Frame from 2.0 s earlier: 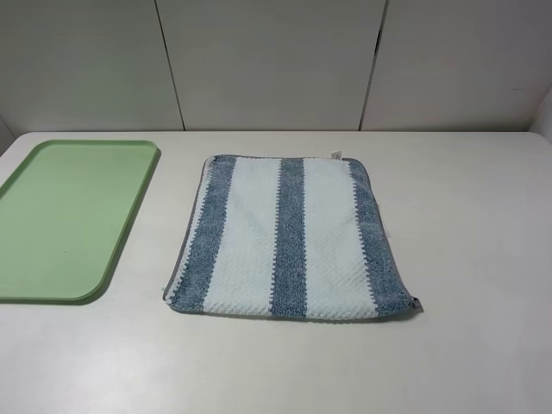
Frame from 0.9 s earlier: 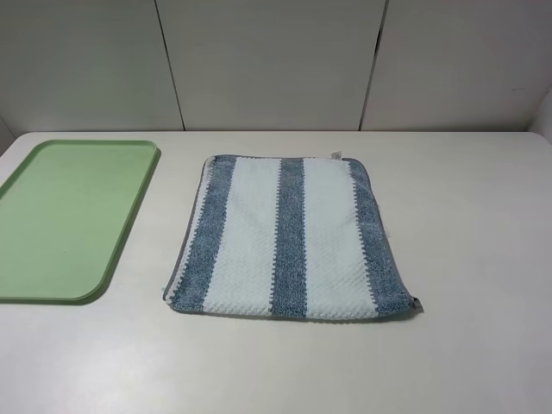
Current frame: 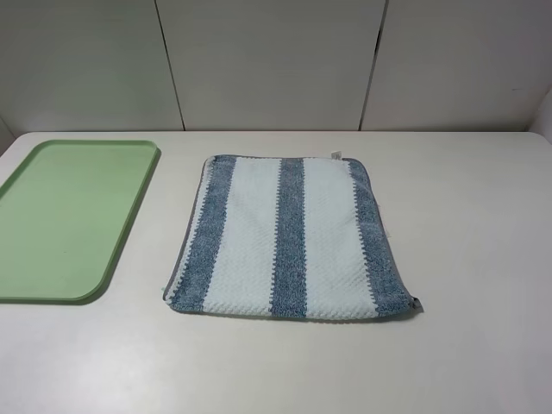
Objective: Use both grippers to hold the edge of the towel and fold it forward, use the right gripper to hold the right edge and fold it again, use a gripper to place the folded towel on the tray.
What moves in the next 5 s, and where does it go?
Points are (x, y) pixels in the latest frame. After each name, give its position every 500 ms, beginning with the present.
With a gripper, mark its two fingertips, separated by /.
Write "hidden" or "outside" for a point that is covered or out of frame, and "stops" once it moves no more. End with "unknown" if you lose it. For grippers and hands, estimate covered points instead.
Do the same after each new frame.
left gripper: outside outside outside outside (138, 322)/(147, 234) (148, 324)/(162, 244) (157, 318)/(168, 241) (166, 315)/(176, 239) (179, 329)/(191, 263) (187, 317)/(194, 280) (195, 305)/(197, 296)
right gripper: outside outside outside outside (400, 304)/(397, 229) (399, 326)/(391, 257) (388, 338)/(384, 272) (386, 342)/(380, 277) (386, 342)/(379, 277) (380, 332)/(376, 294) (374, 322)/(373, 311)

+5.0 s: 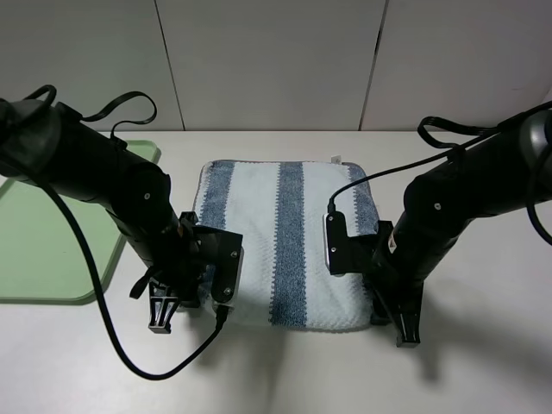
blue and white striped towel: (287, 246) (285, 246) (284, 248) (282, 253) (279, 272) (279, 278) (282, 279) (285, 276) stops
left gripper: (196, 304)/(198, 298) (185, 295)/(187, 288) (166, 294)/(169, 287) (146, 294)/(149, 286) (117, 302)/(120, 292) (100, 297)/(104, 287) (113, 286)/(116, 277) (137, 273)/(140, 265) (158, 261)/(161, 254) (166, 251)/(169, 244) (178, 268)/(183, 207)
right gripper: (373, 321)/(373, 312) (374, 298)/(374, 290) (384, 294)/(385, 286) (396, 293)/(397, 284) (413, 304)/(416, 294) (425, 303)/(428, 292) (419, 284)/(422, 274) (407, 258)/(409, 248) (396, 240)/(398, 232) (387, 240)/(388, 233) (401, 252)/(402, 189)

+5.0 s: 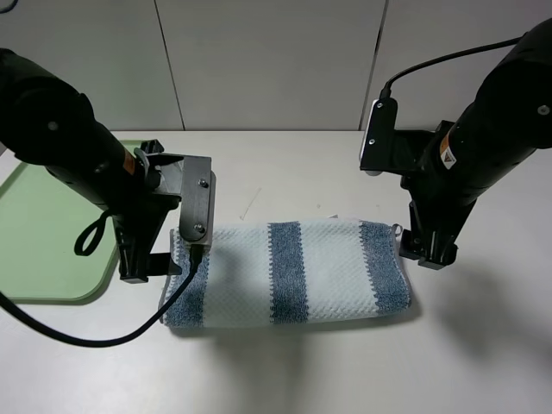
left gripper: (179, 270)/(184, 204) (192, 258)/(194, 192) outside outside outside outside outside outside outside outside outside
right gripper: (402, 253)/(403, 185) (399, 250)/(401, 183) (390, 254)/(393, 197) (380, 259)/(383, 216) (369, 265)/(373, 235) (364, 262)/(377, 240) (358, 260)/(381, 245) (353, 257)/(385, 250) (347, 255)/(383, 249) (344, 248)/(395, 233) (345, 242)/(412, 227)

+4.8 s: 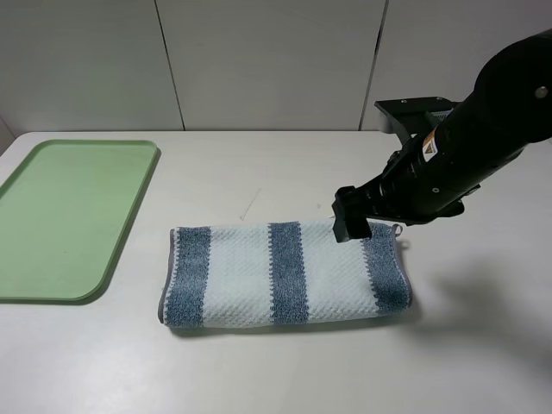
blue and white striped towel: (285, 274) (285, 274) (285, 274) (286, 274) (300, 273) (313, 272) (344, 267) (390, 258) (416, 253) (404, 256) (384, 264)
right gripper: (341, 241)/(407, 222) (351, 243)/(419, 236) (353, 256)/(417, 250) (359, 264)/(417, 260) (372, 258)/(411, 256) (387, 253)/(405, 251) (414, 236)/(420, 235) (458, 219)/(465, 218) (478, 208)/(485, 206) (446, 213)/(452, 211) (403, 226)/(410, 224)

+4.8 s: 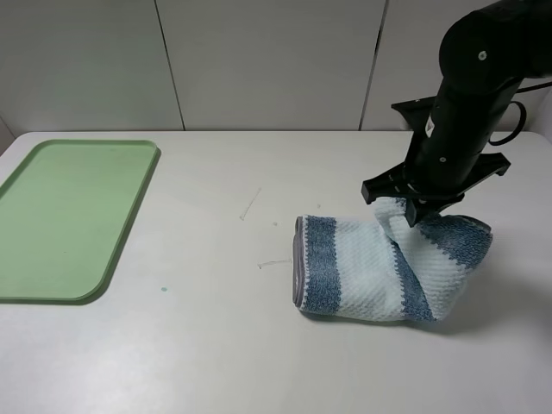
blue and white striped towel: (388, 263) (377, 264) (369, 265) (364, 265) (362, 265) (362, 265) (362, 265) (361, 266) stops
right gripper: (411, 225)/(417, 223) (393, 227)/(399, 225) (364, 216)/(389, 216) (328, 196)/(383, 197) (366, 199)/(438, 186) (421, 233)/(497, 212) (381, 260)/(456, 244) (298, 273)/(368, 259) (266, 279)/(334, 267) (282, 249)/(355, 234) (329, 247)/(403, 217)

